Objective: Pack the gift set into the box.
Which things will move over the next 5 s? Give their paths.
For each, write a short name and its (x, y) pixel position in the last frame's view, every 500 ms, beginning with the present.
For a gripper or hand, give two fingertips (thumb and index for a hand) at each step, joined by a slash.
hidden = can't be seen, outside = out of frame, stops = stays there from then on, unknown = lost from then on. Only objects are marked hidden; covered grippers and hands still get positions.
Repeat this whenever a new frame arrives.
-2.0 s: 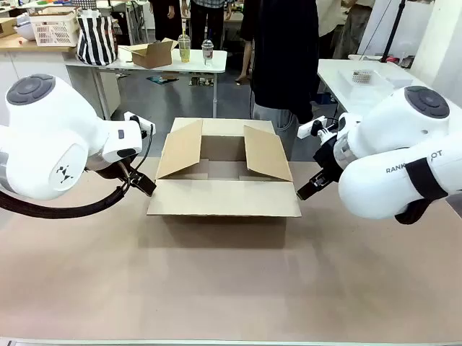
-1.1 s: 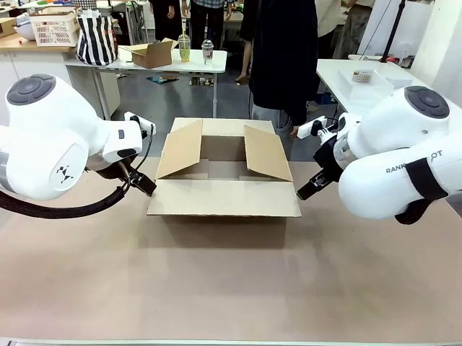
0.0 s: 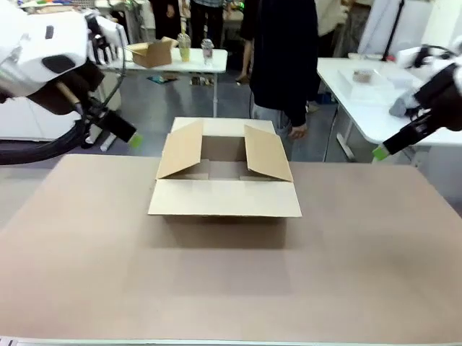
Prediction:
white digital clock: (399, 79) (399, 79) (399, 79) (399, 79) (399, 79) (401, 51) (359, 45) hidden hidden hidden hidden
hand on the left: (299, 136)/(290, 137) (299, 137)/(290, 138) (305, 144)/(297, 146) (301, 138)/(293, 141) (297, 133)/(290, 135) (303, 133)/(295, 136) (367, 52)/(363, 48) (372, 68)/(371, 69) (377, 80)/(378, 85) (382, 81)/(383, 86) (399, 90)/(401, 98)
hand on the right: outside outside outside outside (393, 59)/(398, 63) (390, 54)/(399, 43) (365, 50)/(371, 50) outside outside outside (350, 54)/(355, 60)
robot's left gripper: (136, 142)/(107, 122) (138, 146)/(109, 125) (139, 127)/(130, 123) (85, 70)/(97, 94) (98, 84)/(102, 107) (91, 81)/(98, 105) (126, 79)/(115, 105) (184, 99)/(151, 111) (208, 128)/(176, 129) (212, 139)/(182, 136) (212, 138)/(181, 134)
robot's right gripper: (402, 139)/(376, 152) (398, 143)/(372, 156) (360, 129)/(348, 121) (357, 106)/(374, 66) (356, 111)/(372, 72) stops

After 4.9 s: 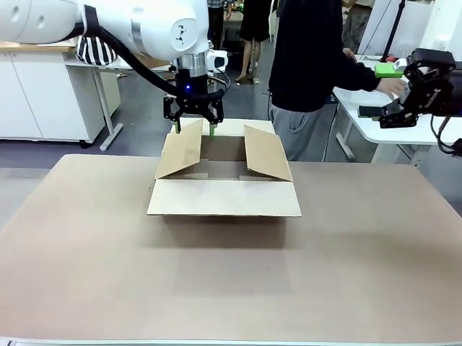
gray CAMPUS pencil case: (406, 103) (398, 97) (396, 58) hidden hidden hidden hidden hidden hidden hidden hidden
hand on the left: (401, 87)/(404, 95) (388, 100)/(388, 108) (386, 63)/(393, 68) (368, 79)/(367, 84) (388, 79)/(392, 86) (404, 85)/(410, 91) outside outside (378, 81)/(375, 87) (388, 81)/(386, 88) (399, 82)/(398, 89)
robot's left gripper: (212, 136)/(181, 133) (209, 147)/(178, 139) (194, 145)/(164, 134) (184, 130)/(153, 120) (161, 119)/(127, 112) (149, 132)/(114, 134) (144, 144)/(112, 152) (144, 147)/(112, 156) stops
robot's right gripper: (358, 112)/(374, 72) (359, 111)/(374, 72) (359, 111)/(374, 72) (359, 111)/(374, 72) (359, 111)/(374, 72) (359, 111)/(374, 71) (359, 111)/(374, 71) (359, 111)/(374, 71) (342, 113)/(350, 74) (258, 105)/(233, 81) (256, 107)/(230, 84)

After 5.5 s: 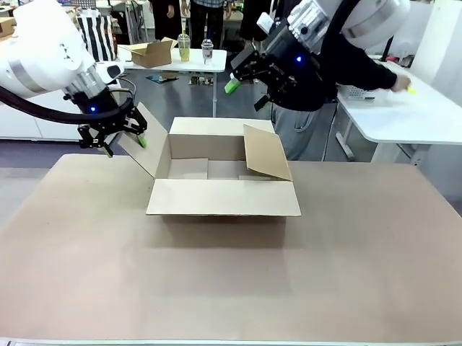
white plastic basket: (359, 88) (357, 88) (357, 88) hidden hidden (357, 89) (354, 86) (338, 89) (318, 92) (277, 91) (255, 89)
gray CAMPUS pencil case: hidden hidden hidden hidden hidden hidden hidden hidden hidden (279, 82) (260, 79)
white digital clock: hidden hidden hidden hidden hidden hidden hidden hidden hidden (284, 99) (273, 98)
hand on the left: (410, 82)/(409, 89) (370, 77)/(366, 84) outside outside (295, 135)/(287, 138) (354, 106)/(349, 112) (372, 93)/(365, 101) (340, 90)/(337, 101) (304, 86)/(302, 101) (246, 79)/(243, 95) (219, 74)/(213, 87)
robot's right gripper: (256, 108)/(230, 87) (256, 126)/(225, 116) (271, 138)/(240, 139) (253, 148)/(223, 154) (272, 145)/(243, 156) (297, 126)/(267, 137) (321, 123)/(288, 133) (333, 145)/(299, 147) (334, 163)/(302, 155) stops

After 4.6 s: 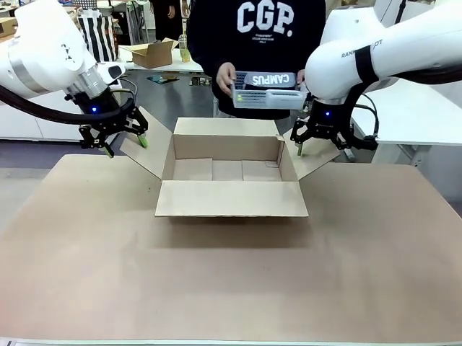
white plastic basket: (269, 90) (252, 89) (241, 124) (230, 159) (229, 167) stops
gray CAMPUS pencil case: (270, 82) (258, 79) (247, 116) (237, 153) (237, 161) stops
white digital clock: (284, 99) (270, 97) (261, 136) (253, 175) (251, 183) stops
hand on the left: (234, 78)/(231, 94) (216, 74)/(208, 85) (200, 111)/(191, 120) (183, 148)/(174, 154) (191, 148)/(182, 154) (217, 99)/(212, 107) outside outside outside outside (165, 149)/(161, 155)
hand on the right: (299, 81)/(303, 90) (289, 79)/(295, 86) (282, 113)/(289, 121) (275, 147)/(284, 156) (275, 148)/(282, 156) (279, 114)/(284, 123) outside outside outside outside (289, 149)/(292, 156)
robot's left gripper: (144, 147)/(113, 156) (144, 147)/(113, 156) (144, 147)/(113, 156) (144, 147)/(113, 156) (144, 147)/(113, 156) (144, 147)/(113, 156) (144, 147)/(113, 156) (144, 147)/(113, 156) (144, 147)/(113, 156) (139, 74)/(114, 98) (32, 48)/(49, 97)
robot's right gripper: (332, 160)/(300, 154) (333, 160)/(300, 154) (333, 160)/(300, 154) (333, 160)/(300, 154) (333, 160)/(300, 154) (333, 160)/(300, 154) (333, 160)/(300, 154) (333, 160)/(300, 154) (333, 159)/(300, 154) (358, 115)/(325, 98) (412, 134)/(405, 90)

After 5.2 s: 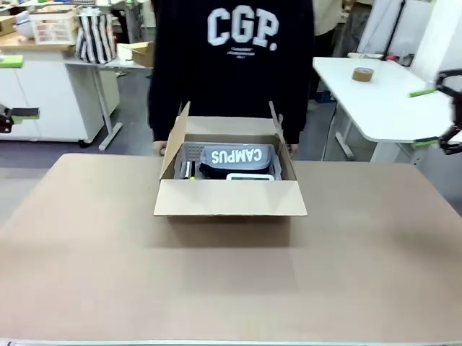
brown cardboard box: (230, 169) (230, 170) (230, 169) (230, 169) (230, 175) (230, 173) (230, 173) (230, 173) (230, 173) (229, 175) (237, 180)
hand on the left: (165, 149)/(161, 155) (167, 140)/(153, 147) (181, 135)/(167, 146) (181, 134)/(172, 147) (185, 142)/(161, 160) (167, 162)/(157, 182) (188, 162)/(183, 179) (220, 156)/(215, 171) (217, 154)/(211, 166) (205, 157)/(190, 172) (213, 151)/(197, 165)
hand on the right: (289, 149)/(292, 156) (287, 139)/(301, 146) (278, 139)/(284, 145) (276, 135)/(280, 146) (241, 133)/(249, 145) (232, 134)/(242, 147) (232, 134)/(242, 147) (232, 134)/(242, 146) (240, 135)/(256, 154) (241, 144)/(258, 159) (247, 146)/(256, 154)
robot's left gripper: (25, 64)/(41, 111) (39, 44)/(55, 93) stops
robot's right gripper: (414, 143)/(408, 99) (408, 130)/(400, 86) stops

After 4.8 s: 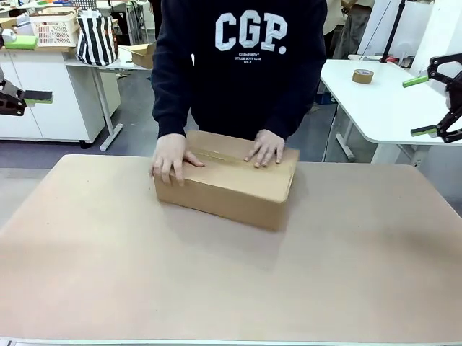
brown cardboard box: (227, 179) (250, 181) (240, 196) (236, 201) stops
hand on the left: (204, 165)/(181, 184) (227, 130)/(220, 138) (214, 149)/(194, 154) (211, 154)/(196, 159) stops
hand on the right: (245, 159)/(256, 166) (249, 127)/(256, 137) (247, 137)/(247, 148) (246, 140)/(245, 154) stops
robot's left gripper: (35, 45)/(52, 95) (35, 45)/(52, 95) (35, 45)/(52, 95) (35, 45)/(52, 95) (35, 45)/(52, 95) (56, 64)/(65, 96) (92, 116)/(96, 104) (99, 119)/(103, 104) (131, 148)/(139, 129) (172, 165)/(177, 145) (181, 172)/(186, 152)
robot's right gripper: (411, 132)/(402, 87) (411, 132)/(402, 87) (411, 132)/(402, 87) (411, 132)/(402, 87) (411, 132)/(402, 87) (395, 111)/(384, 71) (365, 72)/(345, 57) (363, 76)/(341, 69) (314, 100)/(303, 102) (276, 147)/(269, 157) (258, 154)/(259, 172)

